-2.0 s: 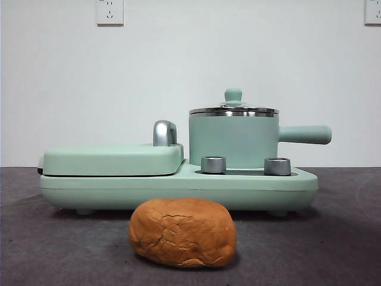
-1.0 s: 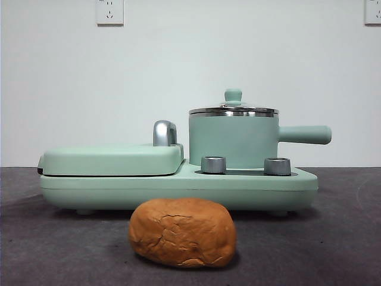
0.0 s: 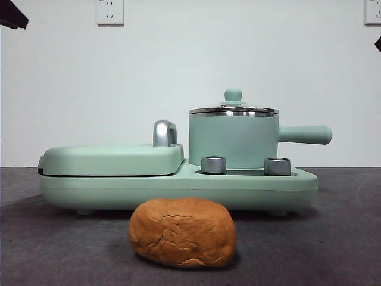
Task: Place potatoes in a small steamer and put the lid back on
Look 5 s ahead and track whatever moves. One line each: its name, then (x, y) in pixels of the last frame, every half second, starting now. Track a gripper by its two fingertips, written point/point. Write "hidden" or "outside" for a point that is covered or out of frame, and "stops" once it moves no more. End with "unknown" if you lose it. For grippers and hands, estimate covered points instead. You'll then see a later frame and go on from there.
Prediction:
glass lid with green knob: (234, 106) (234, 106) (234, 106) (234, 106) (234, 106) (234, 106) (234, 106) (234, 106) (234, 106) (227, 87) (218, 64)
left gripper: (27, 21)/(24, 27) (51, 11)/(37, 17) (108, 13)/(92, 22) (167, 36)/(149, 44) (216, 62)/(197, 68) (246, 83)/(227, 88) (248, 96)/(229, 99) (246, 99)/(231, 100) (245, 99)/(232, 100) (239, 76)/(227, 78) (228, 48)/(216, 51)
right gripper: (375, 44)/(380, 51) (371, 42)/(377, 49) (369, 38)/(374, 45) (369, 38)/(375, 45) (371, 39)/(376, 46) (371, 39)/(376, 46) (371, 39)/(376, 45) (371, 39)/(377, 46) (372, 40)/(377, 48) stops

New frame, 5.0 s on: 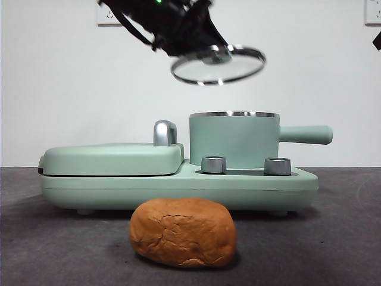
glass lid with green knob: (218, 63) (172, 49) (125, 55) (108, 51) stops
brown potato: (183, 232) (183, 232) (183, 232) (183, 232) (183, 232) (183, 232) (182, 233) (196, 188) (225, 66) (237, 45) (232, 67)
left gripper: (228, 46)/(215, 49) (182, 30)/(170, 33) (137, 34)/(125, 38) (120, 29)/(108, 33) stops
right gripper: (373, 42)/(378, 49) (369, 47)/(375, 54) (337, 63)/(345, 74) (267, 109)/(282, 118) (219, 171)/(241, 165) (192, 230)/(224, 210) (174, 254)/(214, 225) (190, 197)/(235, 181) (218, 68)/(257, 71) (229, 48)/(262, 51) (224, 71)/(253, 69)

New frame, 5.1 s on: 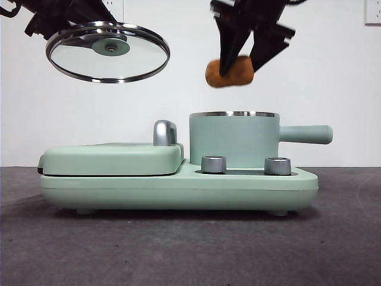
glass lid with green knob: (108, 51) (108, 51) (107, 52) (106, 54) (106, 55) (126, 43) (157, 51) (194, 66) (223, 81) (232, 94) (235, 104)
brown potato: (230, 71) (234, 108) hidden hidden hidden hidden hidden hidden hidden hidden hidden
left gripper: (120, 29)/(108, 33) (120, 29)/(108, 33) (120, 29)/(108, 34) (120, 32)/(107, 37) (119, 33)/(107, 38) (139, 21)/(127, 25) (170, 31)/(158, 36) (207, 49)/(194, 53) (234, 68)/(222, 70) (243, 83)/(231, 85) (246, 96)/(233, 97)
right gripper: (223, 76)/(251, 73) (227, 118)/(252, 116) (229, 125)/(252, 123) (227, 86)/(254, 89) outside outside outside outside outside outside outside

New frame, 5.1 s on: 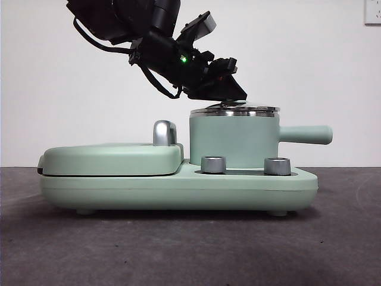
left gripper: (246, 97)/(233, 99) (246, 98)/(233, 100) (246, 99)/(233, 100) (247, 100)/(229, 100) (228, 64)/(208, 74) (189, 50)/(172, 67) (146, 58)/(131, 76) (80, 60)/(64, 75) (27, 51)/(5, 64) outside outside

